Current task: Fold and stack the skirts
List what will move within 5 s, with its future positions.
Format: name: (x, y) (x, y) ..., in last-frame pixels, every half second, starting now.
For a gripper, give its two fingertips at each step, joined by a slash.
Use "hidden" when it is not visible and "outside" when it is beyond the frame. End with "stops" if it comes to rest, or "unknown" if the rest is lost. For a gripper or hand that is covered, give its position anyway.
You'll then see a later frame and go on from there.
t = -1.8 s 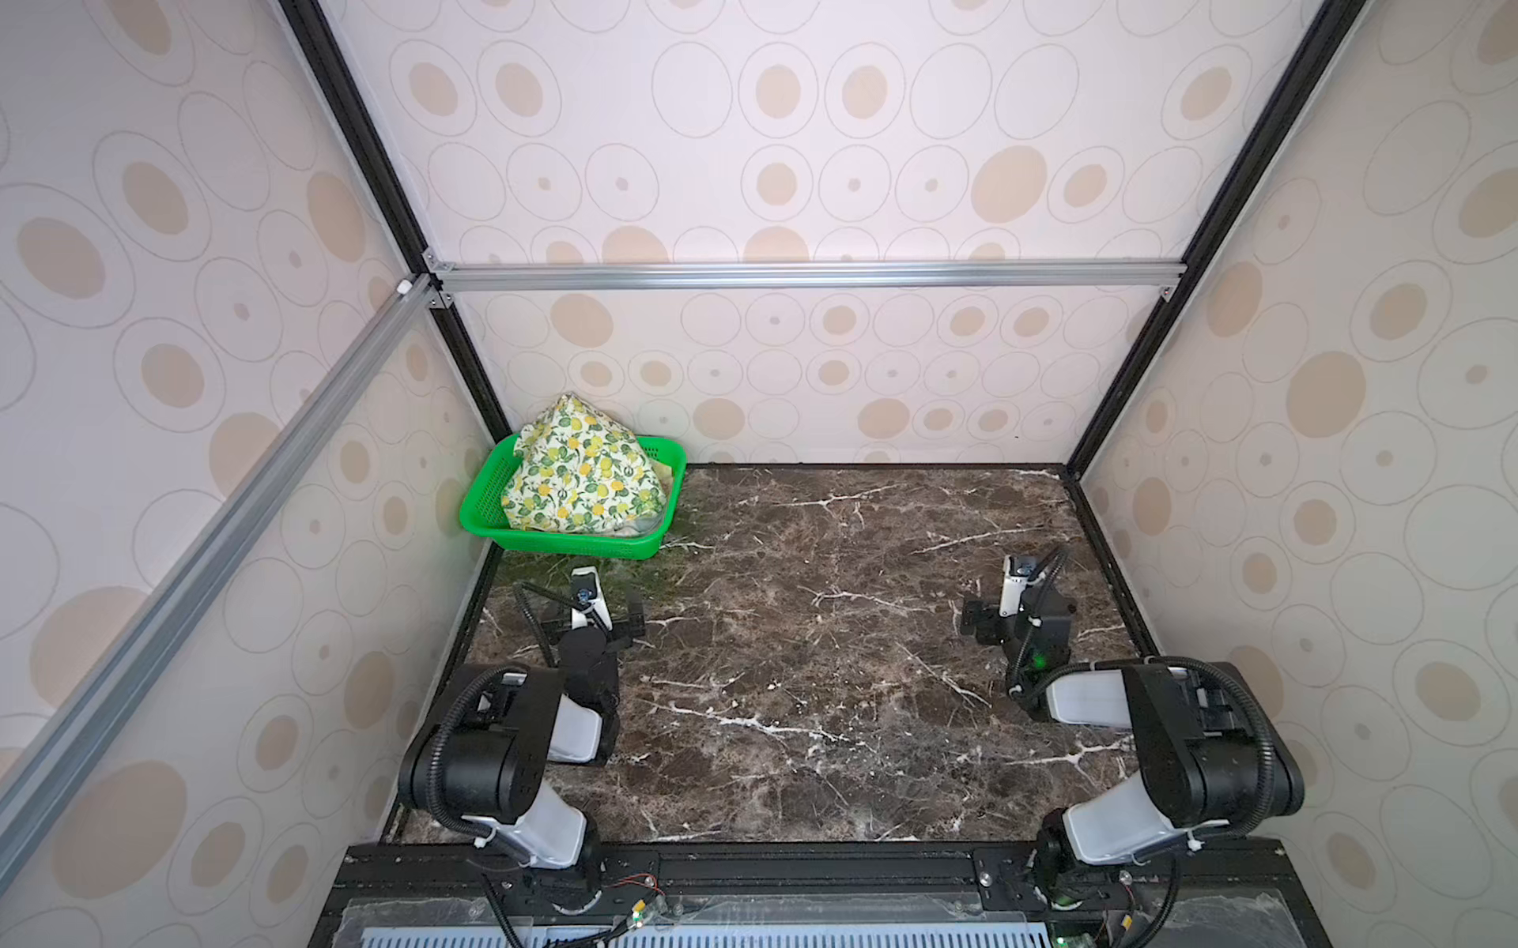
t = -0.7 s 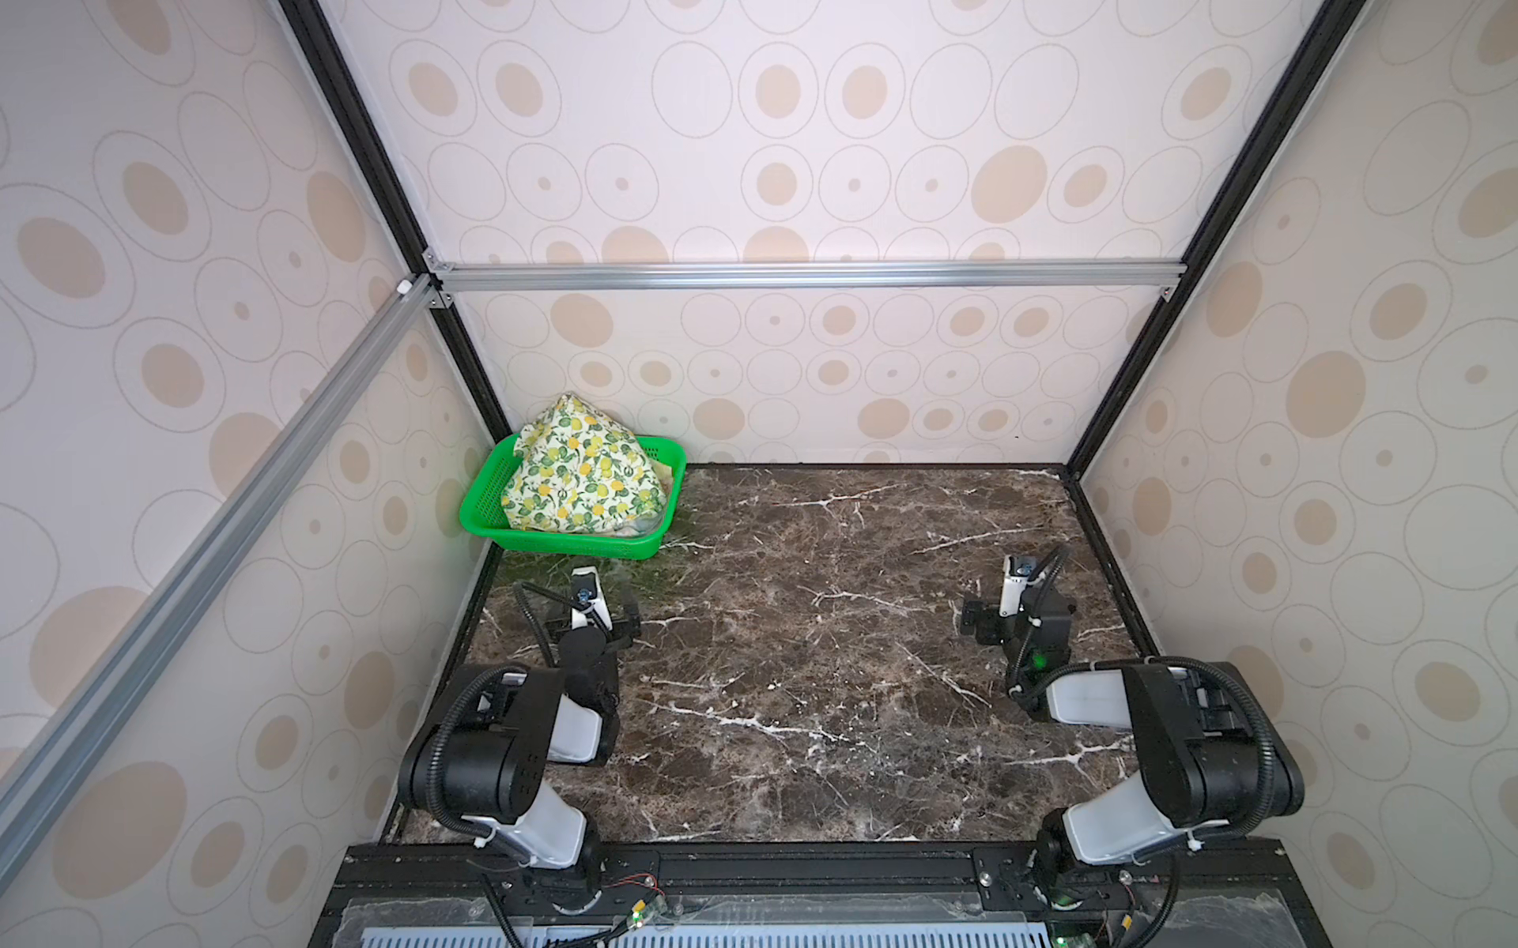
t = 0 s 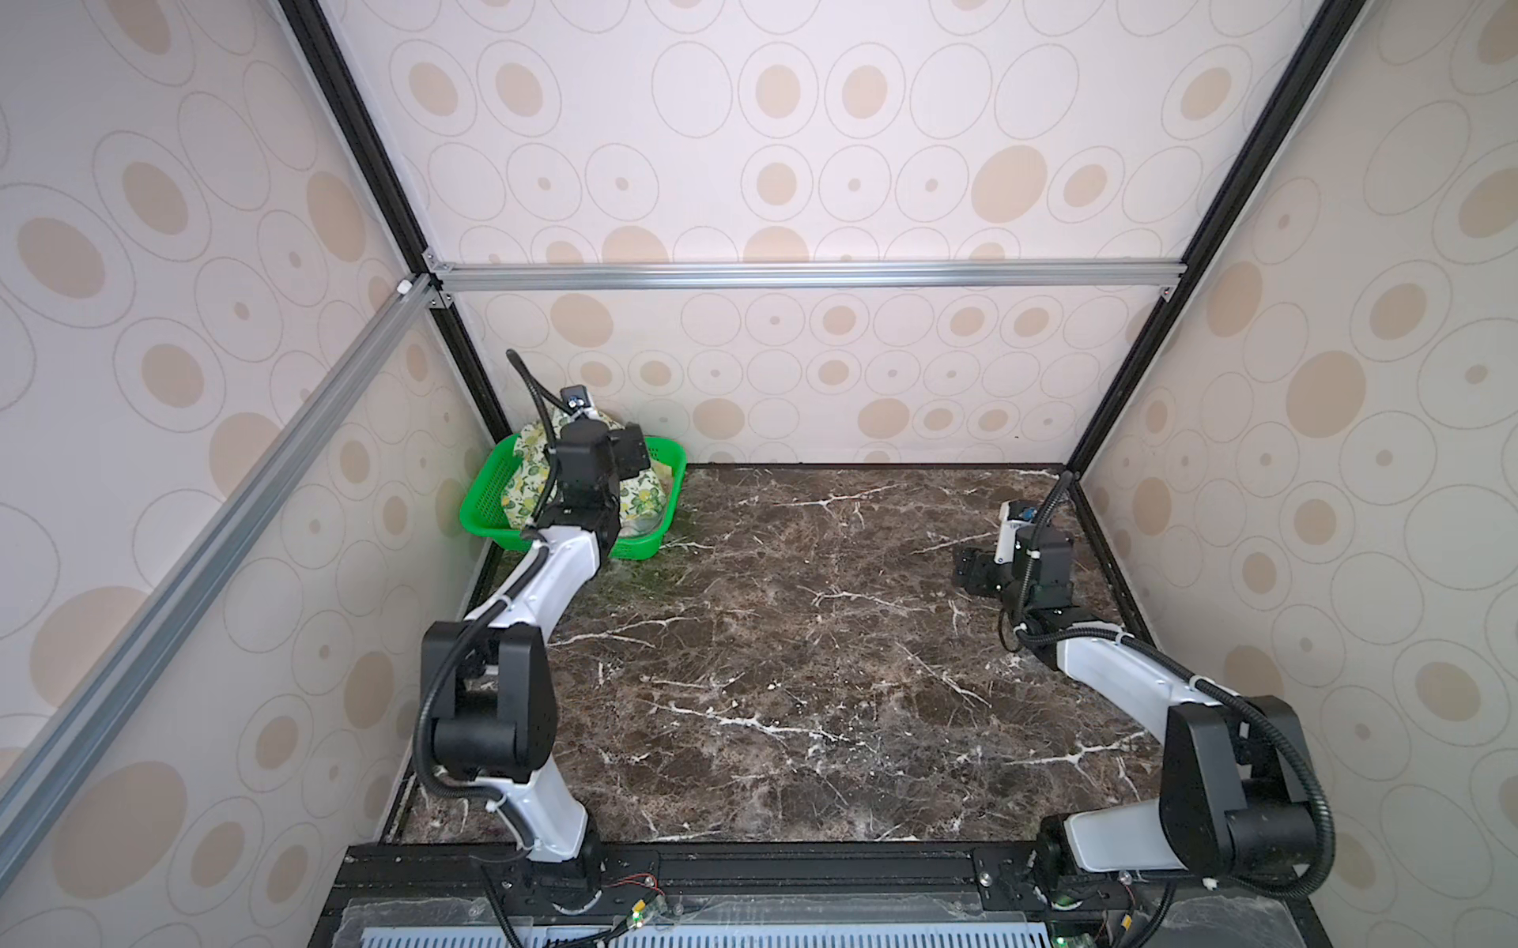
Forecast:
lemon print skirt: (581, 474) (581, 474) (581, 474) (583, 470) (587, 441) (630, 388) (713, 445) (803, 530) (831, 580) (844, 621) (844, 621)
robot's left gripper: (568, 440)/(625, 427) (571, 485)/(615, 468) (586, 474)/(605, 467) (596, 475)/(598, 475) (580, 405)/(581, 405) (613, 316)/(614, 316) (744, 421)/(746, 421) (809, 492)/(810, 492) (801, 586)/(840, 598) (747, 644)/(797, 652) (726, 672)/(768, 668)
robot's right gripper: (960, 548)/(1007, 554) (925, 560)/(965, 567) (922, 560)/(960, 567) (922, 559)/(959, 567) (927, 549)/(965, 556) (940, 537)/(980, 543) (964, 555)/(1007, 562) (962, 578)/(1006, 584) (945, 597)/(988, 601) (862, 659)/(903, 648) (844, 676)/(884, 663)

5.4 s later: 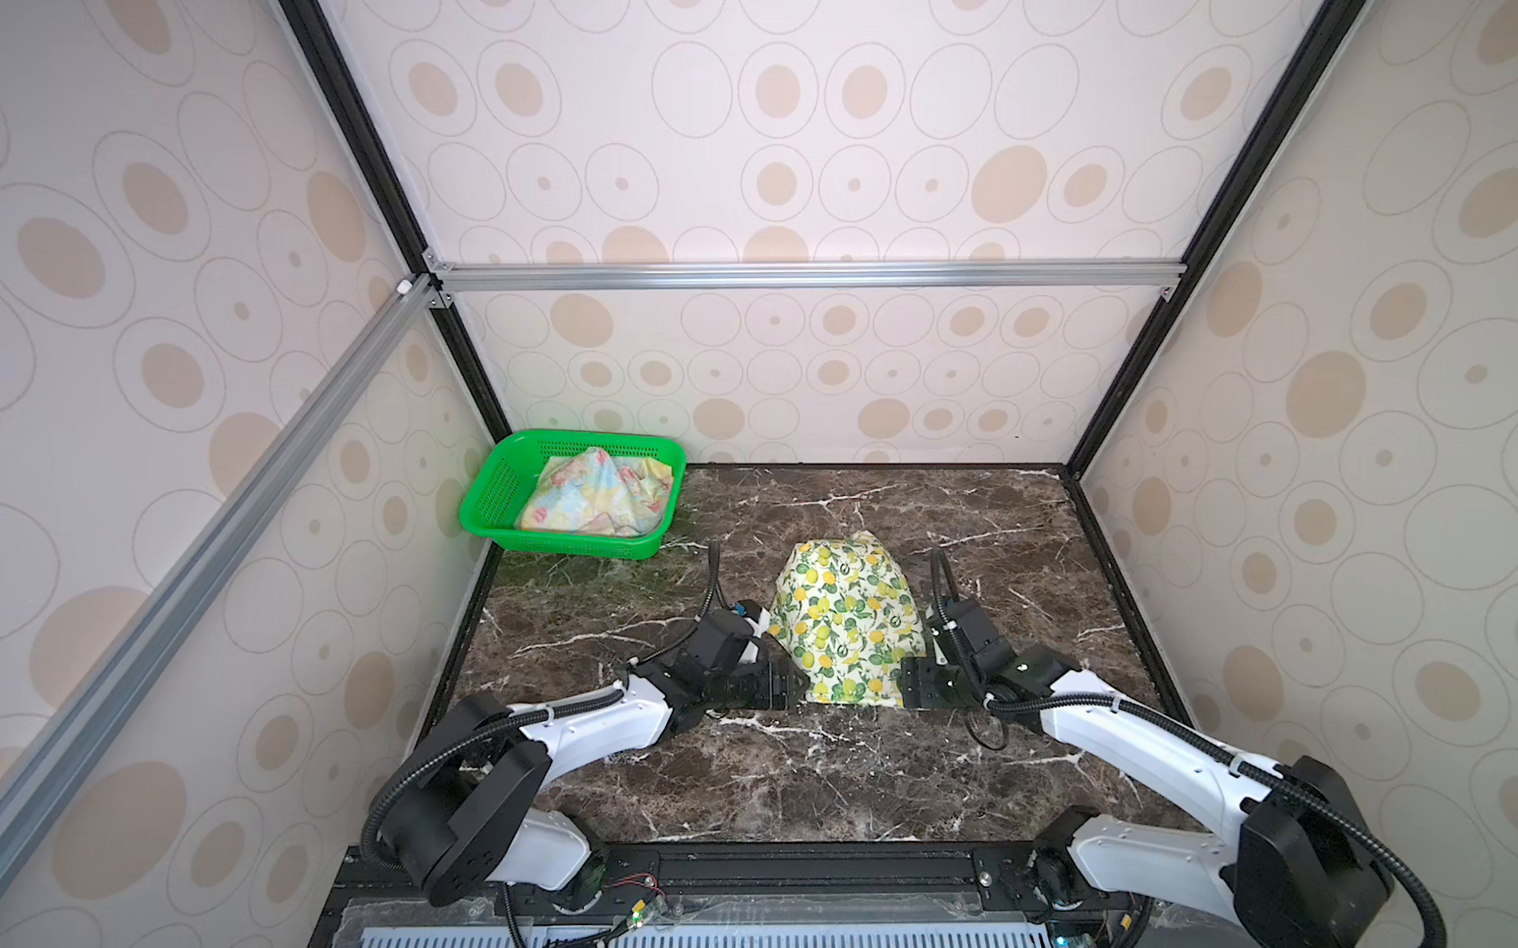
lemon print skirt: (844, 621) (848, 621) (851, 607) (847, 576) (824, 574) (810, 607) (809, 634) (816, 629) stops
robot's left gripper: (768, 683)/(809, 684) (796, 687)/(830, 690) (817, 674)/(819, 674) (815, 544)/(817, 545) (793, 514)/(795, 515) (789, 555)/(841, 586) (759, 620)/(803, 643) (806, 643)/(838, 672) (828, 663)/(849, 692) (826, 655)/(843, 686) (825, 656)/(825, 657)
robot's right gripper: (899, 677)/(947, 677) (897, 692)/(938, 697) (914, 689)/(915, 689) (929, 575)/(929, 575) (932, 542)/(932, 542) (921, 585)/(921, 585) (918, 615)/(918, 615) stops

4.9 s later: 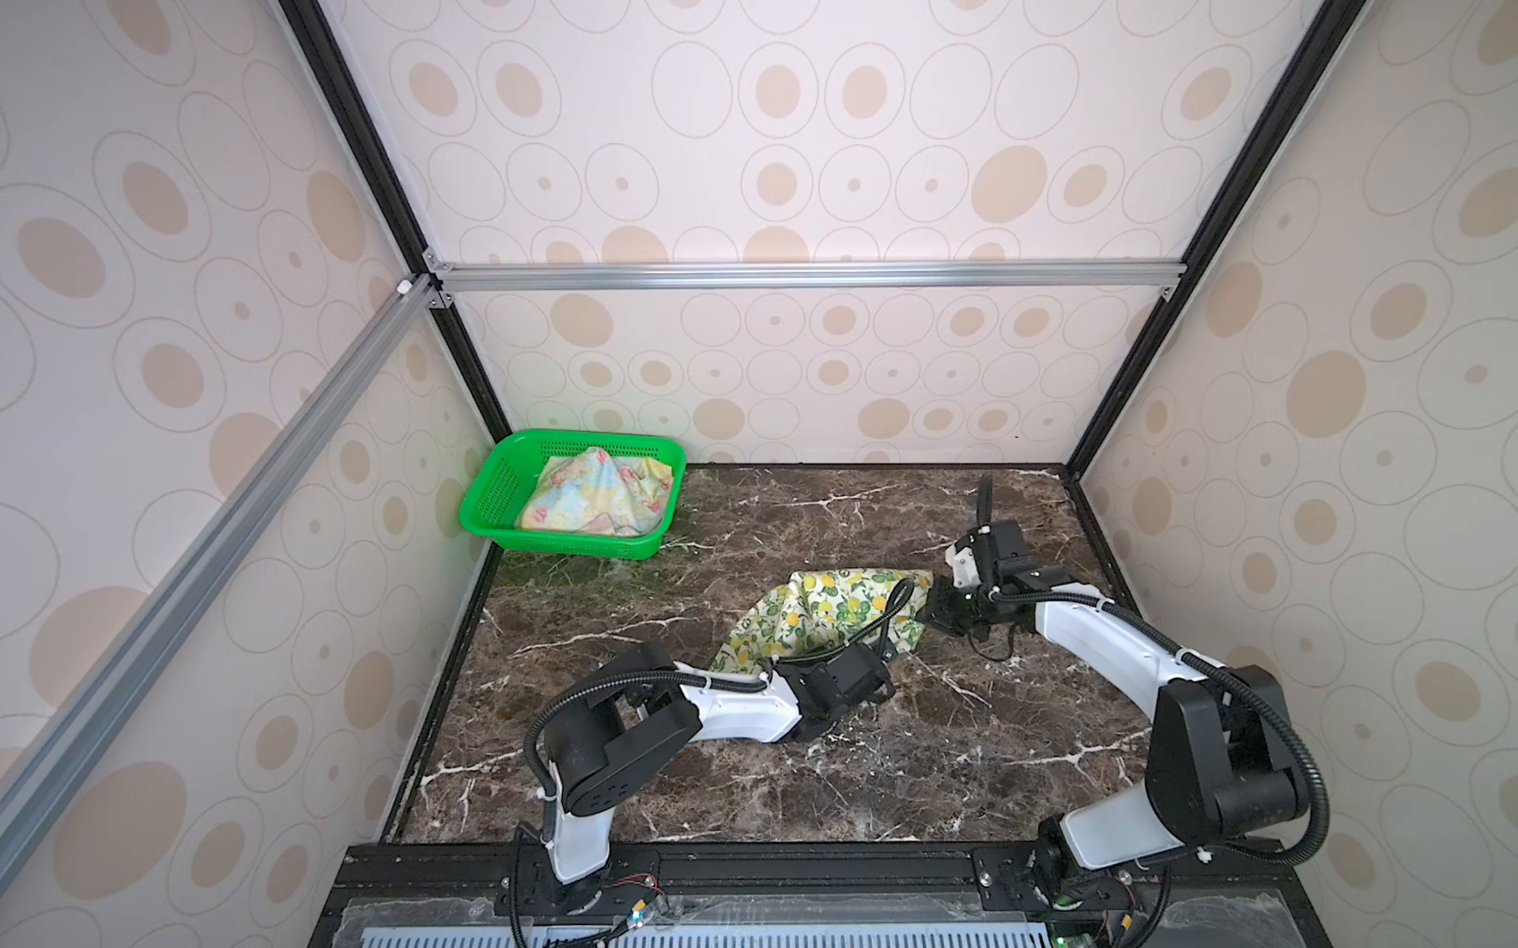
lemon print skirt: (823, 623) (832, 612) (832, 581) (825, 515) (827, 524) (807, 617) (804, 635) (808, 629) (816, 609) stops
robot's left gripper: (825, 661)/(825, 662) (822, 568)/(822, 568) (744, 495)/(745, 496) (725, 413)/(726, 413) (703, 486)/(704, 486) (688, 627)/(731, 632) (710, 651)/(741, 656) (719, 687)/(748, 693) (736, 680)/(762, 686) (760, 681)/(781, 689) (777, 700)/(796, 708)
robot's right gripper: (920, 614)/(920, 614) (929, 590)/(929, 590) (958, 541)/(958, 541) (959, 440)/(959, 440) (958, 514)/(958, 514) (913, 661)/(936, 667) (913, 652)/(913, 652) (924, 654)/(924, 654) (940, 605)/(940, 605) (943, 620)/(943, 620) (934, 626)/(934, 626)

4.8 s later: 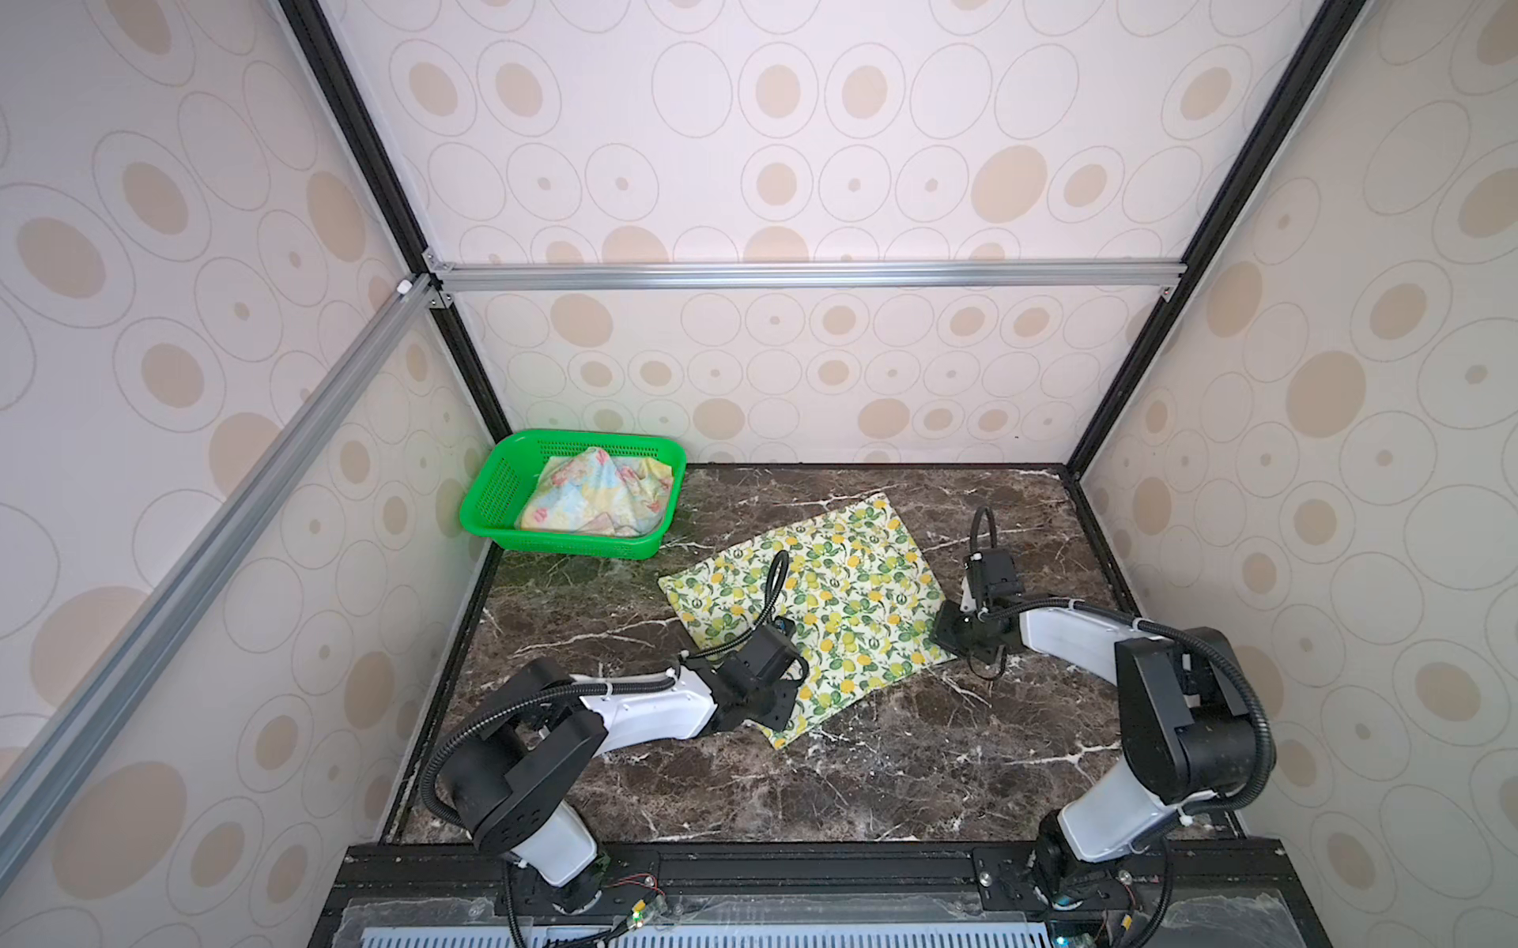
robot's left gripper: (771, 692)/(790, 700) (800, 704)/(818, 711) (854, 697)/(869, 703) (752, 669)/(778, 673) (645, 665)/(689, 655) (657, 660)/(686, 647) (662, 651)/(681, 640) (670, 647)/(671, 647) (664, 639)/(665, 639) stops
robot's right gripper: (938, 636)/(938, 636) (929, 597)/(929, 597) (933, 592)/(933, 592) (904, 628)/(913, 629) (879, 637)/(893, 637) (875, 637)/(888, 637) (870, 629)/(883, 630) (871, 632)/(884, 632) (838, 686)/(863, 672) (836, 741)/(852, 722) (831, 751)/(841, 738)

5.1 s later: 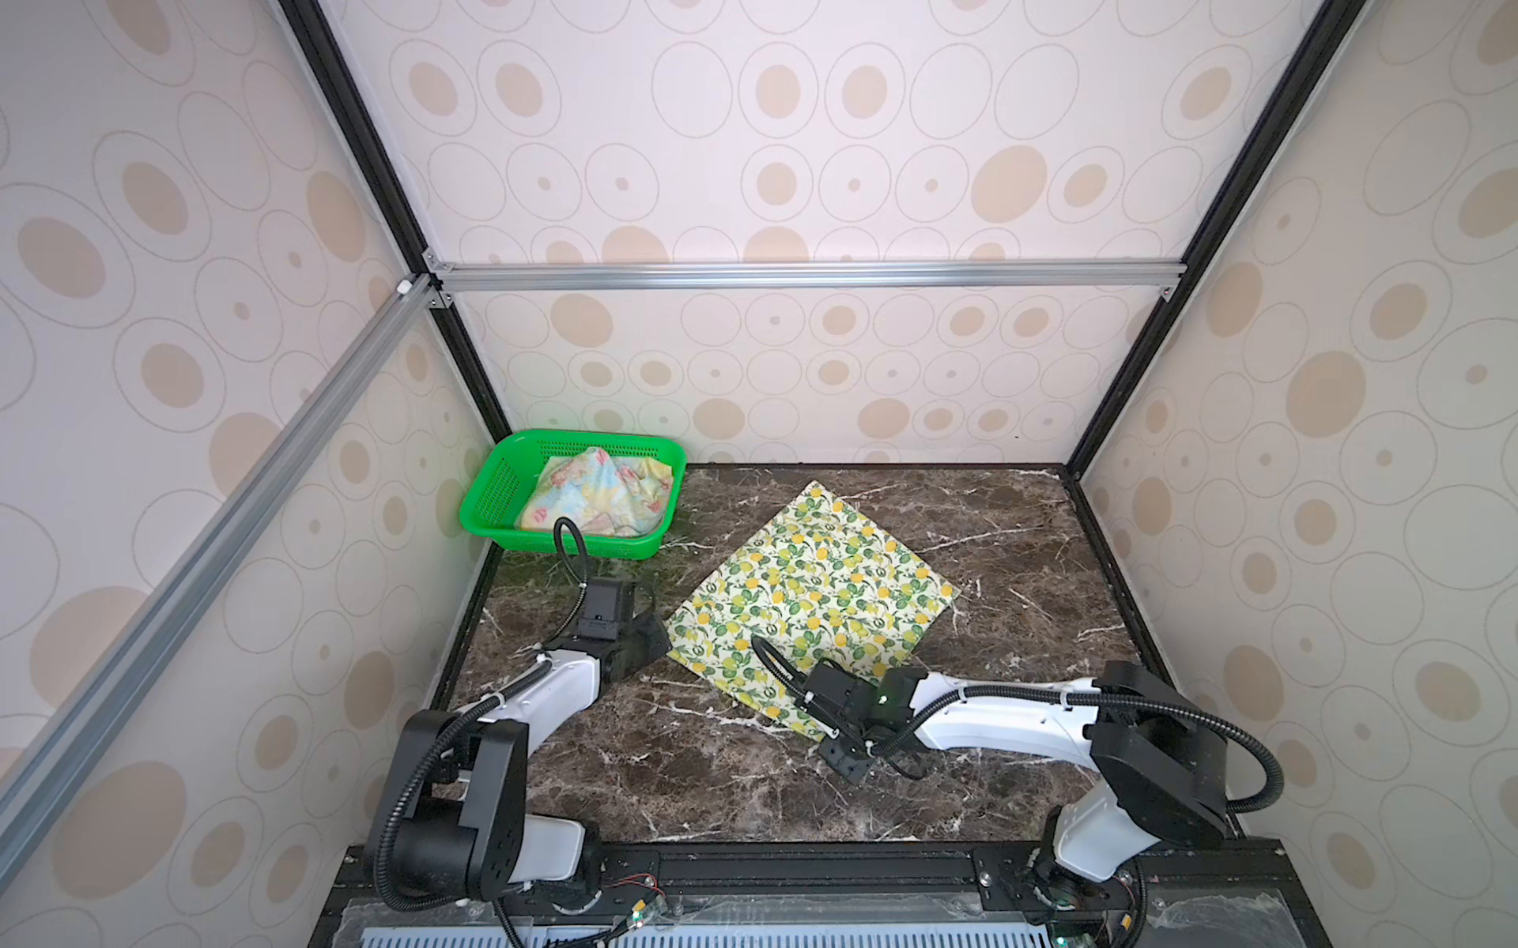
lemon print skirt: (811, 616) (808, 617) (797, 622) (778, 632) (751, 656) (733, 671) (731, 670) (736, 667) (741, 666) stops
robot's left gripper: (656, 639)/(657, 639) (653, 641)/(654, 641) (638, 631)/(639, 631) (607, 619)/(608, 619) (582, 618)/(583, 618) (573, 608)/(574, 607) (636, 576)/(636, 575) (692, 550)/(693, 550) (712, 536)/(713, 536) (728, 528)/(729, 528) (725, 521)/(726, 521)
robot's right gripper: (830, 751)/(841, 737) (836, 744)/(838, 742) (825, 735)/(825, 735) (805, 751)/(805, 751) (779, 788)/(779, 788) (758, 800)/(758, 800) (781, 752)/(781, 752) (802, 724)/(802, 724) (829, 718)/(829, 718) (841, 715)/(841, 715) (845, 699)/(845, 699)

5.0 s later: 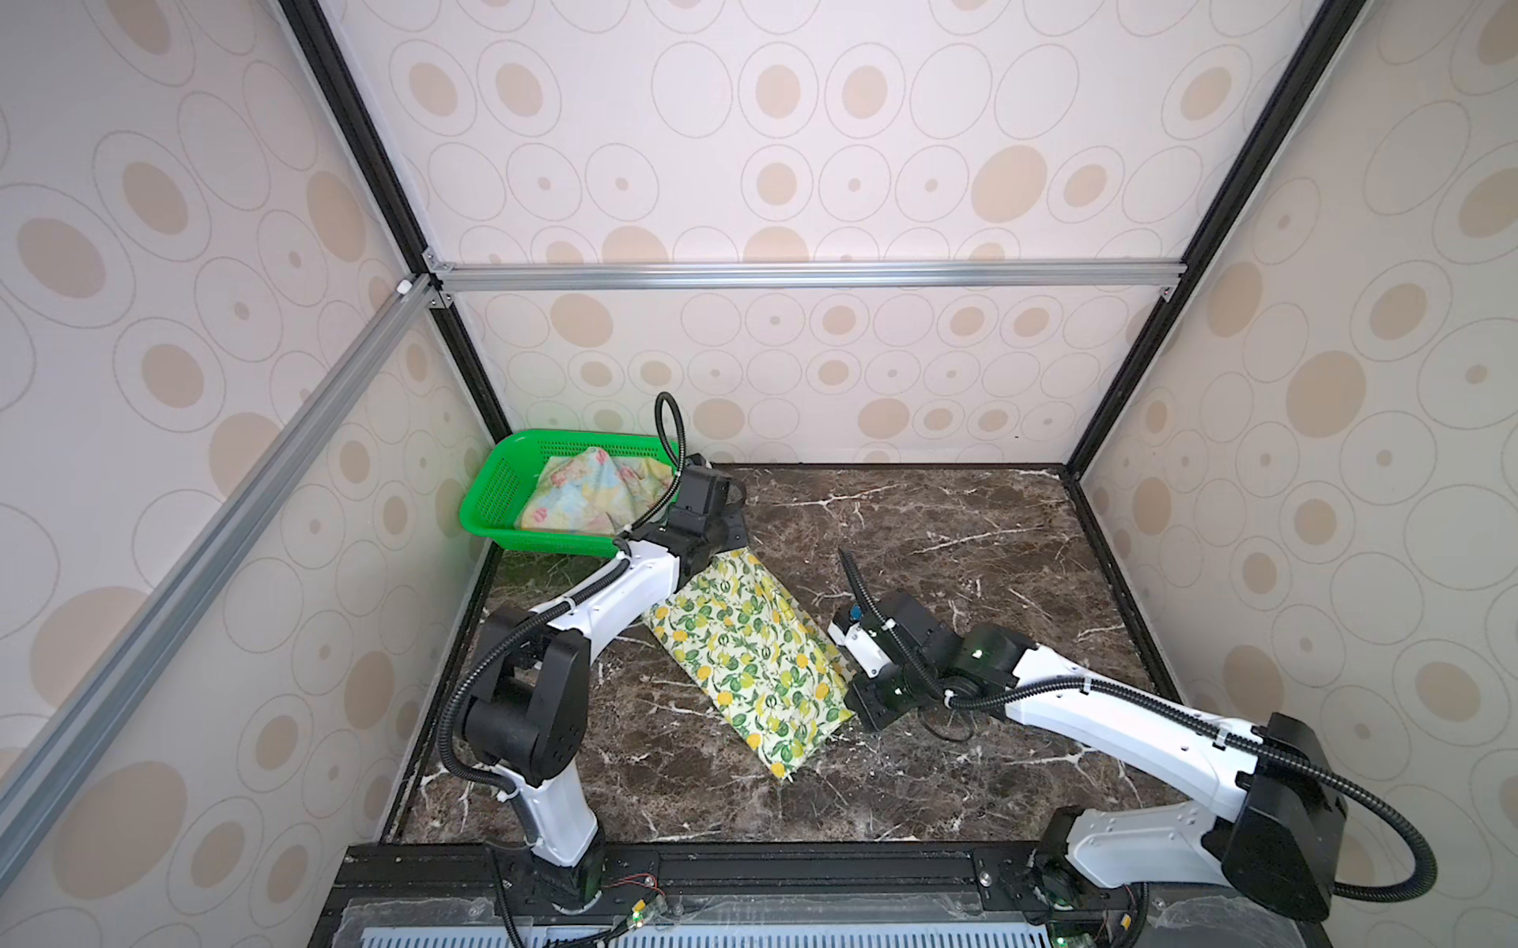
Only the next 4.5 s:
robot's left gripper: (725, 521)/(726, 521) (728, 525)/(729, 525) (731, 529)/(732, 529) (725, 526)/(726, 526) (726, 535)/(726, 535) (730, 538)/(730, 538) (726, 541)/(742, 537) (706, 547)/(728, 542) (683, 607)/(700, 604) (672, 623)/(689, 620)
robot's right gripper: (846, 698)/(846, 698) (849, 692)/(849, 692) (852, 690)/(852, 690) (850, 683)/(850, 683) (852, 683)/(852, 683) (850, 686)/(850, 686) (844, 691)/(857, 684) (847, 677)/(868, 668) (847, 679)/(847, 679) (850, 696)/(850, 696)

